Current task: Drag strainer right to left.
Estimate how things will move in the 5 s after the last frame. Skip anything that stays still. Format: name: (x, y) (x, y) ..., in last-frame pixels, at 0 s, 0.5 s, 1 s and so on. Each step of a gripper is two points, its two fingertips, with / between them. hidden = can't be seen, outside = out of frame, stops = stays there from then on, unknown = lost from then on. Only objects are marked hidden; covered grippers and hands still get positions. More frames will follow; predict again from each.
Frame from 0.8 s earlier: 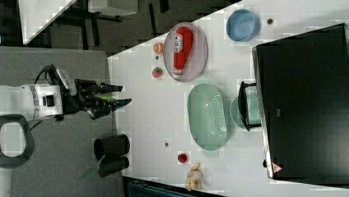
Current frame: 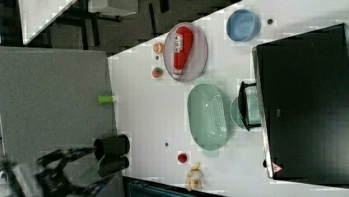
green oval strainer: (207, 117) (207, 117) (207, 117) (207, 117) (206, 117) (203, 116) (198, 116) (188, 117) (179, 118) (170, 119) (161, 120)
black robot gripper: (95, 149)/(113, 176) (169, 130)/(178, 155) (192, 120)/(199, 143) (197, 113)/(203, 135) (201, 105)/(207, 127) (199, 104)/(204, 125) (194, 106)/(197, 127) (184, 106)/(187, 125) (175, 105)/(177, 124) (165, 105)/(168, 123) (157, 108)/(159, 126)

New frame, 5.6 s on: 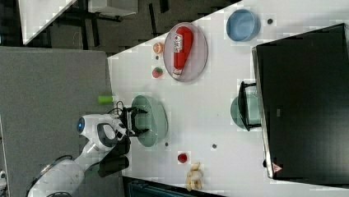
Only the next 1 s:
black robot gripper: (148, 112)/(149, 130) (142, 121)/(142, 138) (139, 126)/(139, 144)

